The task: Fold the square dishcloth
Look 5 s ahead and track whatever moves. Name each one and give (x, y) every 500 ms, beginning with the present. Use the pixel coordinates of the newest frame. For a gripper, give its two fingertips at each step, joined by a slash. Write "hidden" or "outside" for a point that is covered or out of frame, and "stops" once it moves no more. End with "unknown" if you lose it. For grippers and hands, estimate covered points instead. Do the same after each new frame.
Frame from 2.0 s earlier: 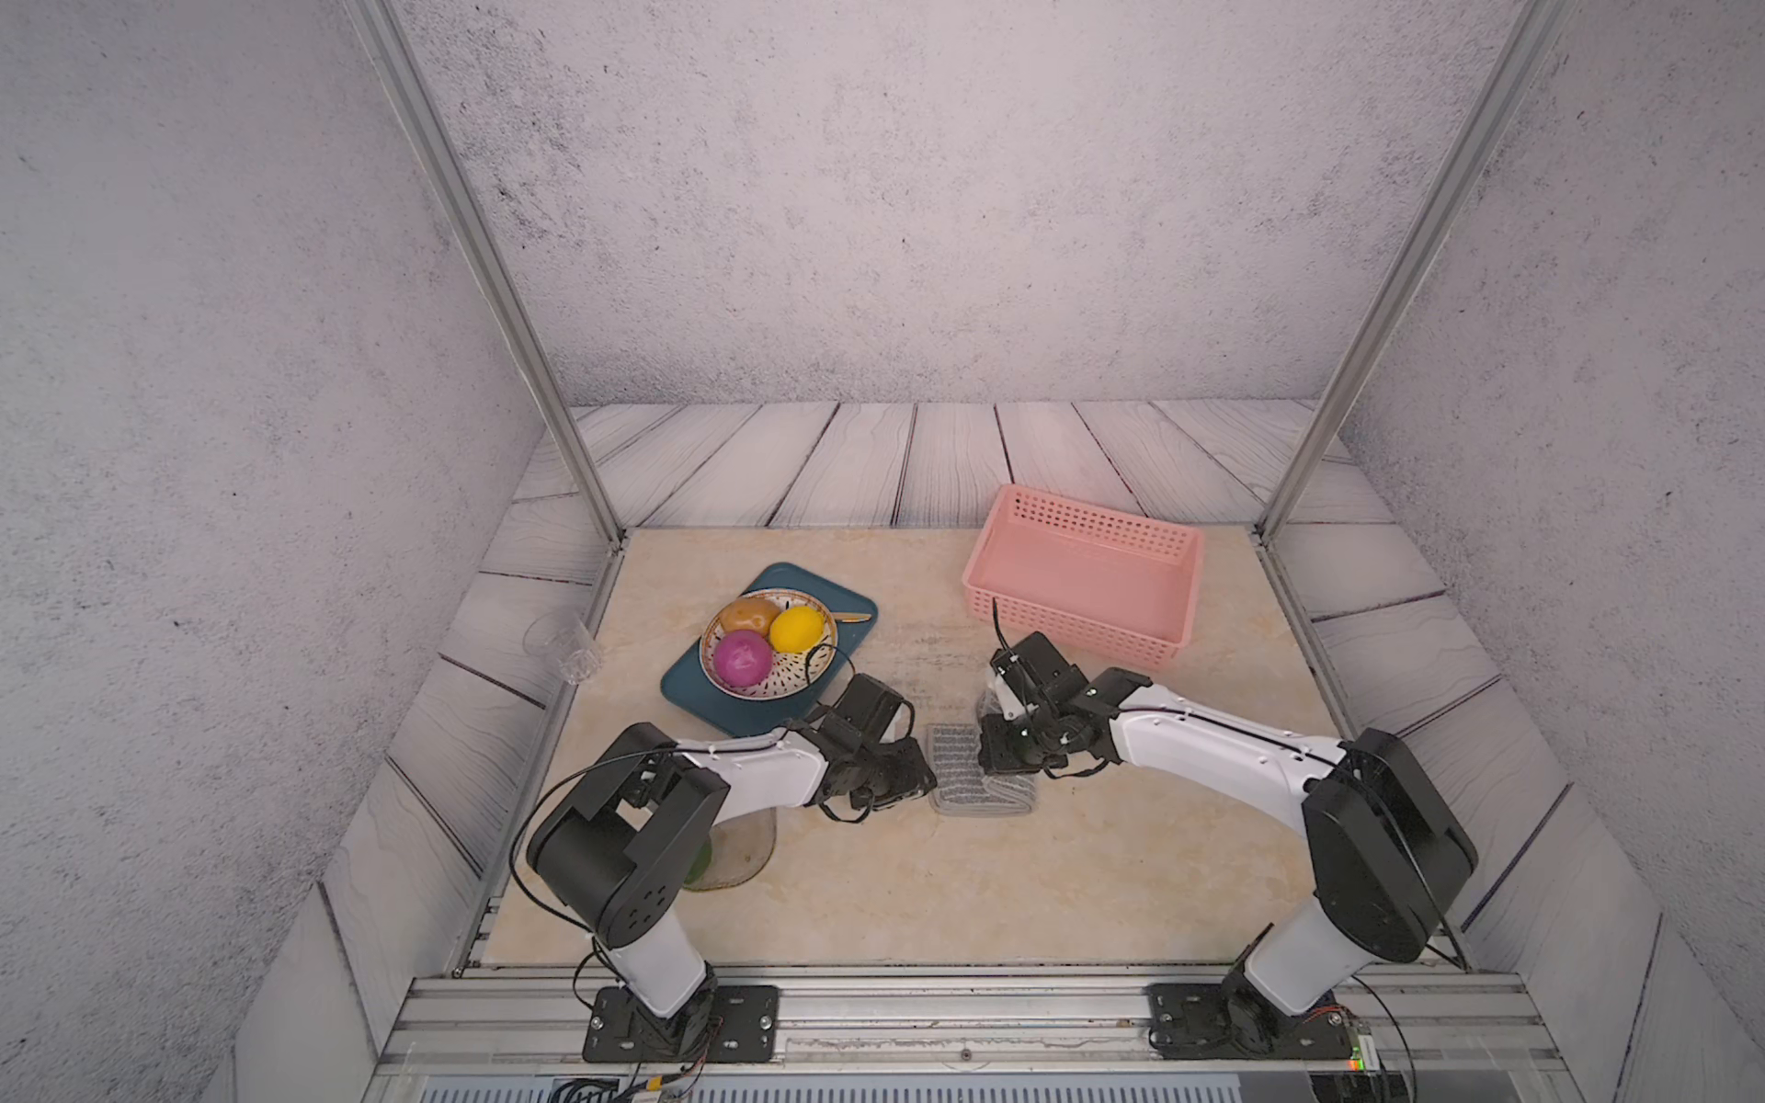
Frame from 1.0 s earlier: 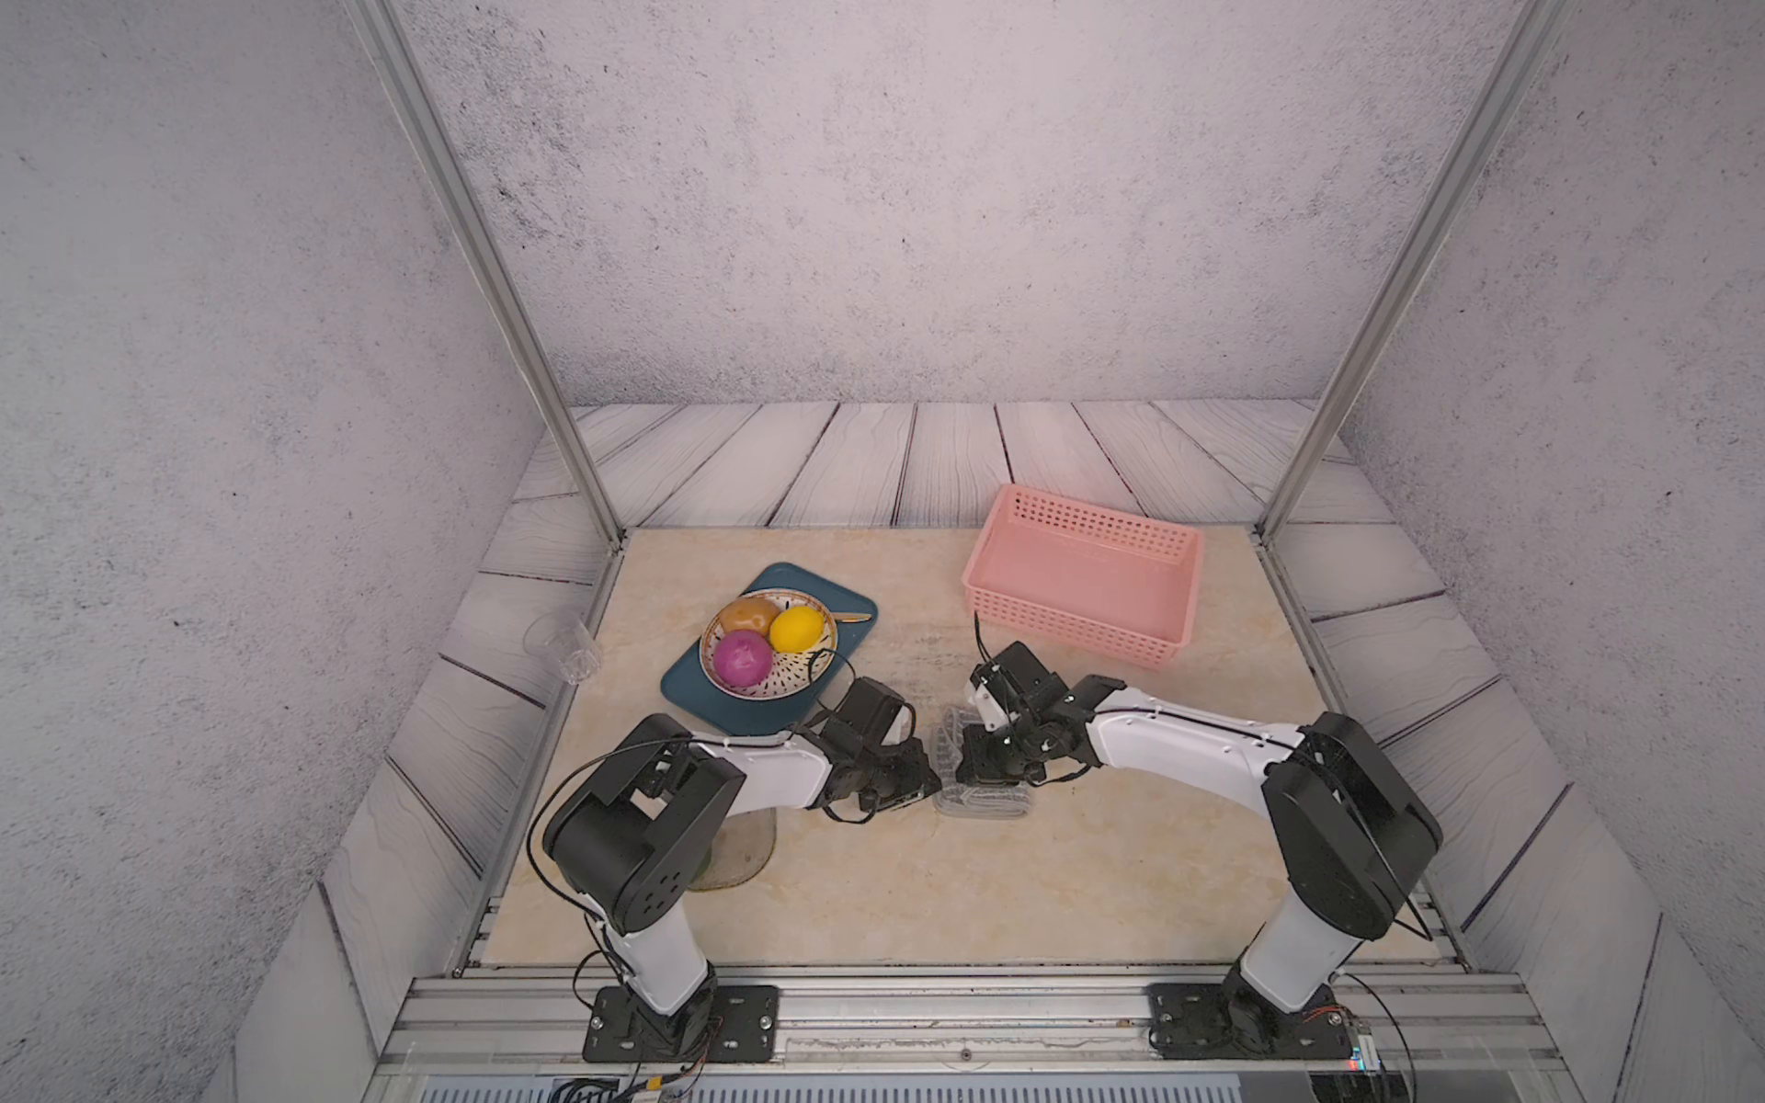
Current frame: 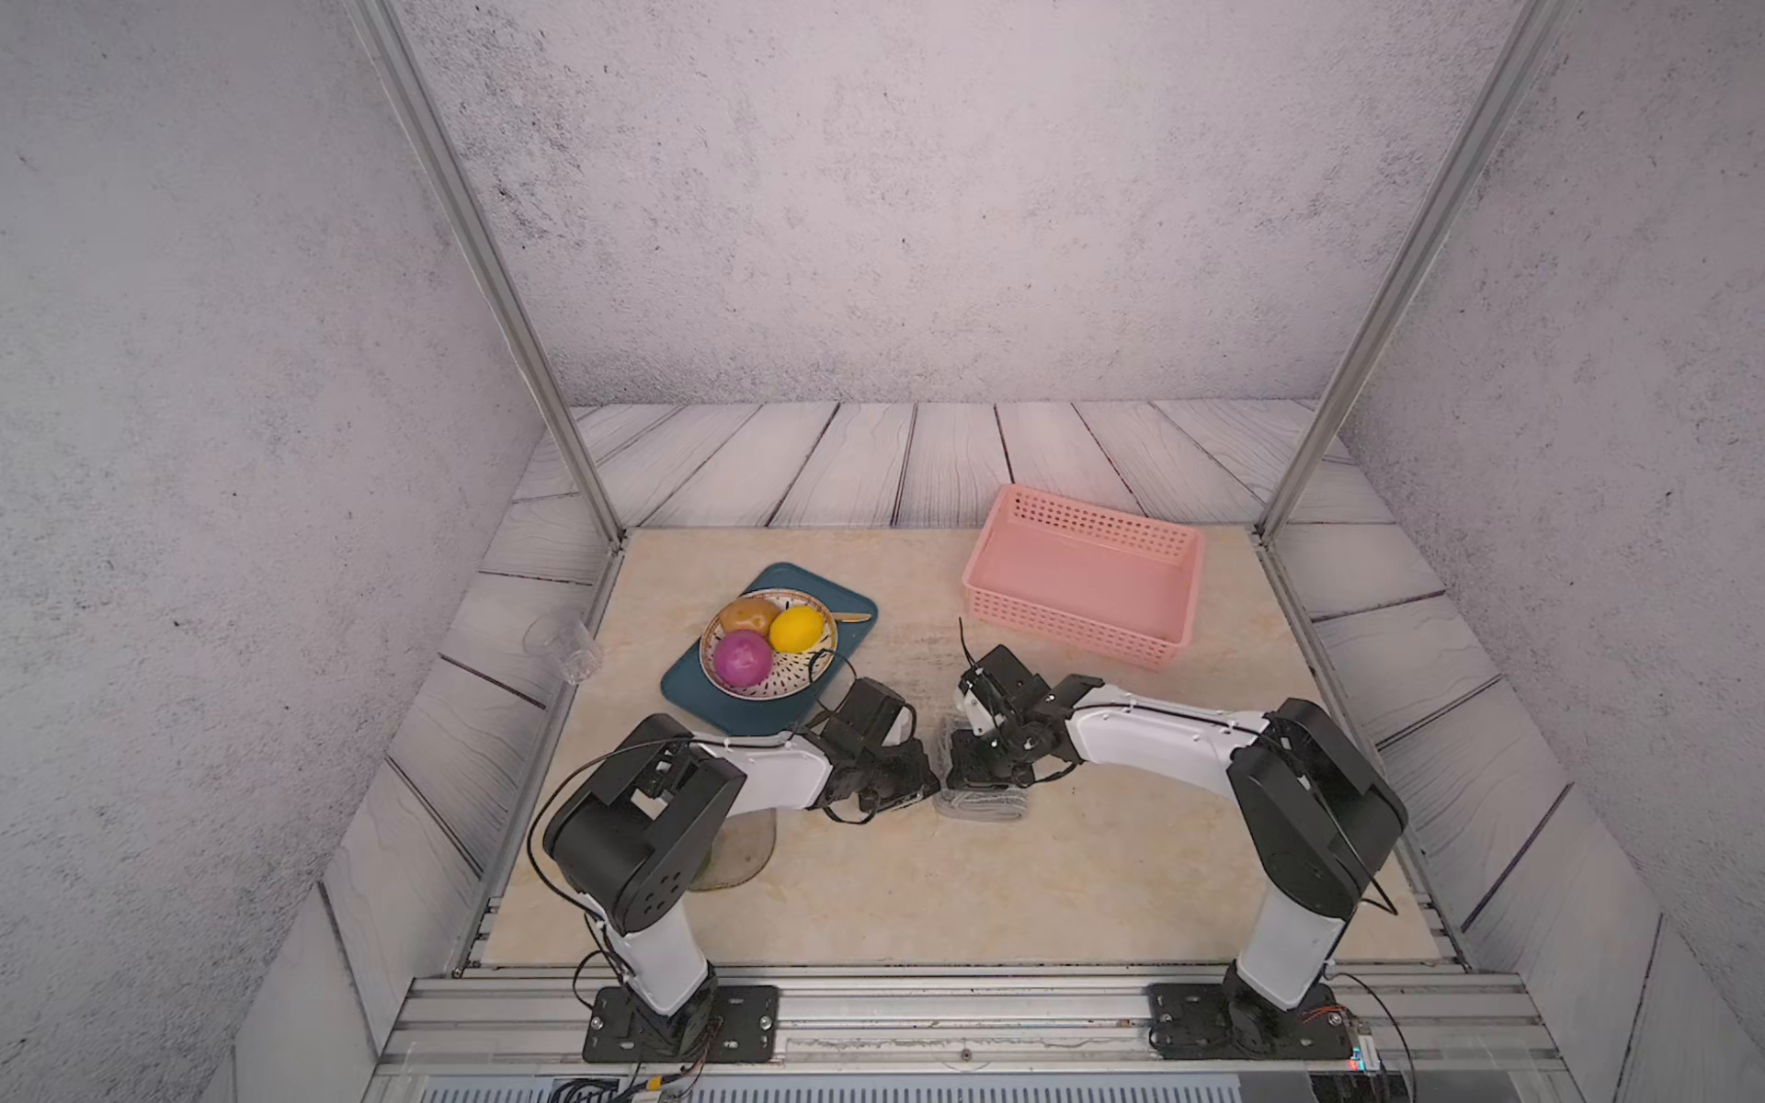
robot's left gripper: (932, 791)/(939, 788) (932, 791)/(939, 788) (922, 793)/(933, 789) (890, 782)/(907, 779) (942, 760)/(958, 762) (954, 786)/(969, 789) (935, 781)/(947, 783) (929, 761)/(950, 765) (938, 737)/(952, 739) (932, 743)/(945, 744) (934, 728)/(946, 728)
robot's right gripper: (951, 785)/(953, 785) (939, 791)/(952, 791) (953, 762)/(966, 761) (1002, 787)/(1012, 786) (1012, 797)/(1021, 797) (1013, 802)/(1021, 802) (1013, 812)/(1021, 813) (1015, 788)/(1027, 788) (1014, 728)/(1027, 728) (1015, 737)/(1027, 738) (1017, 714)/(1028, 715)

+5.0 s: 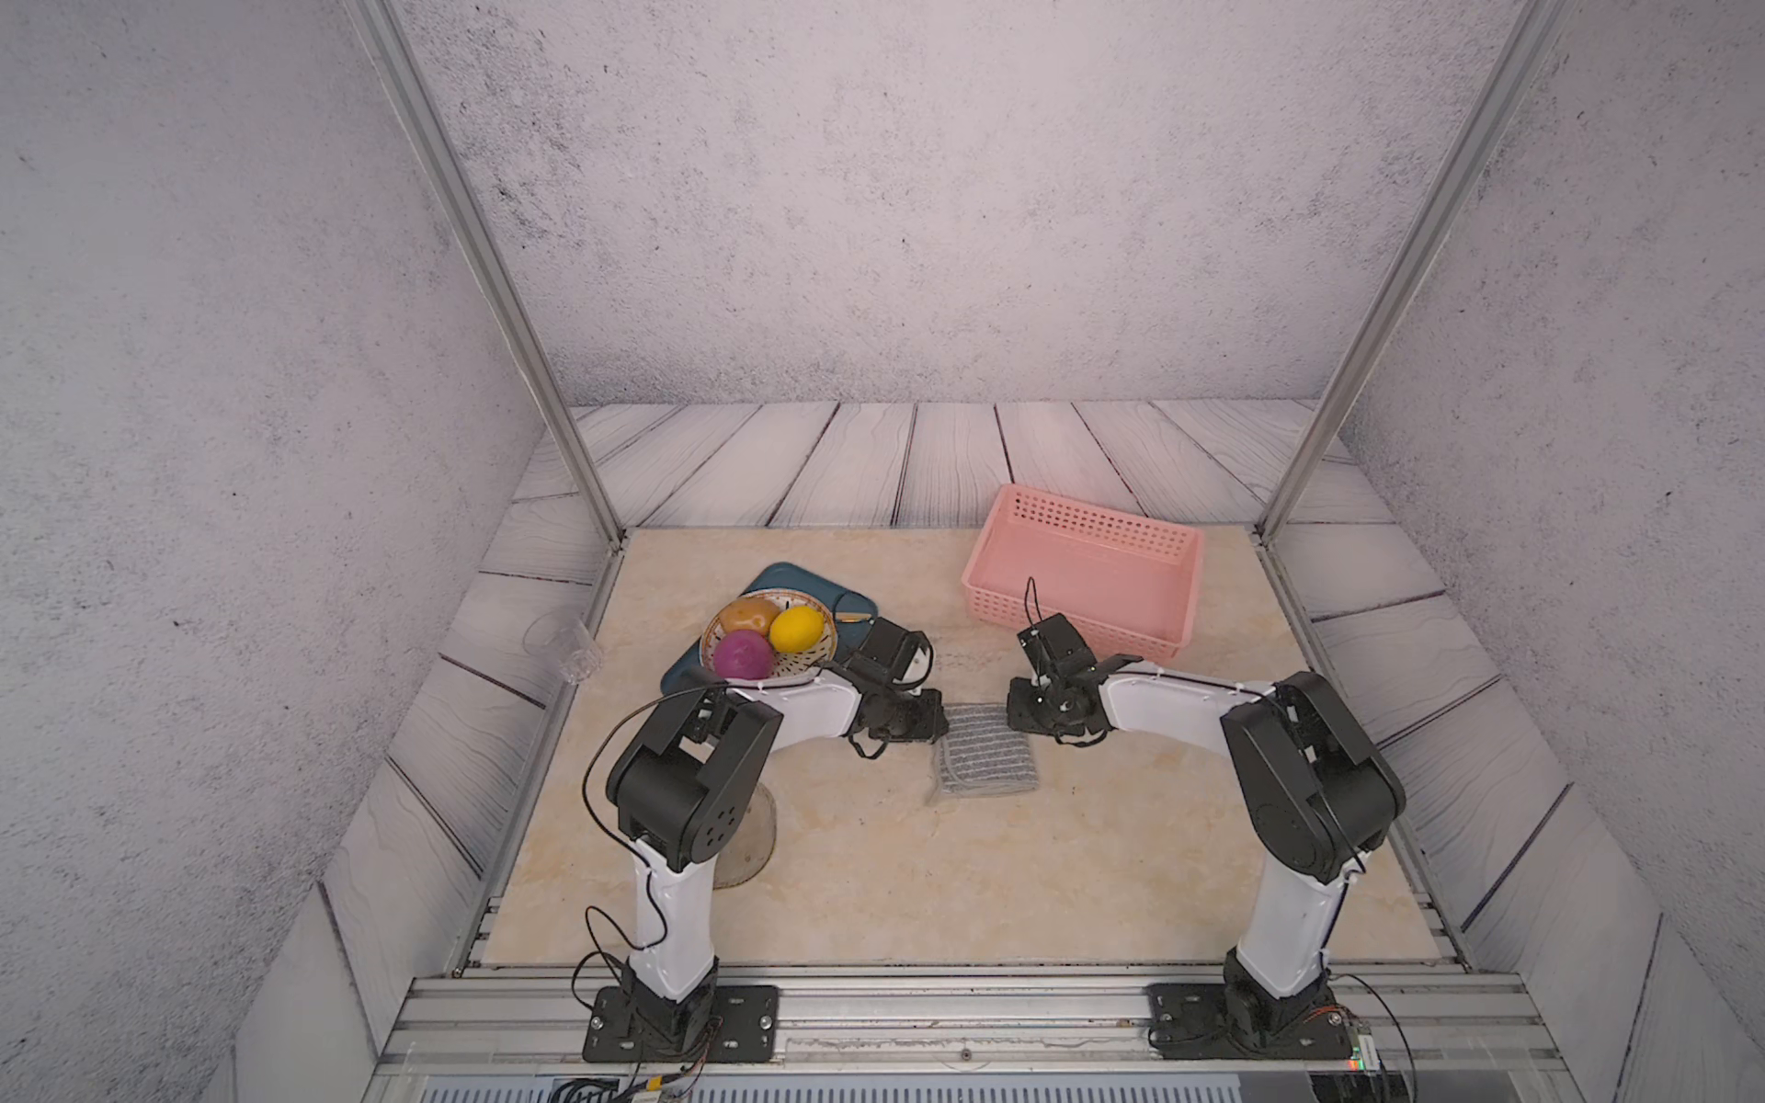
robot's left gripper: (934, 728)/(946, 728) (923, 707)/(939, 706) (935, 689)/(946, 688) (935, 703)/(946, 702) (925, 690)/(953, 687) (836, 662)/(902, 655) (695, 696)/(765, 673) (627, 708)/(693, 673) (640, 687)/(708, 666) (658, 677)/(726, 665) (669, 671)/(736, 665)
robot's right gripper: (1017, 714)/(1028, 715) (1029, 695)/(1041, 696) (1034, 749)/(1043, 751) (1027, 767)/(1036, 768) (1036, 766)/(1051, 768) (1089, 699)/(1159, 709) (1167, 670)/(1245, 693) (1207, 680)/(1283, 707) (1213, 675)/(1286, 700) (1198, 674)/(1271, 694) (1193, 676)/(1264, 692)

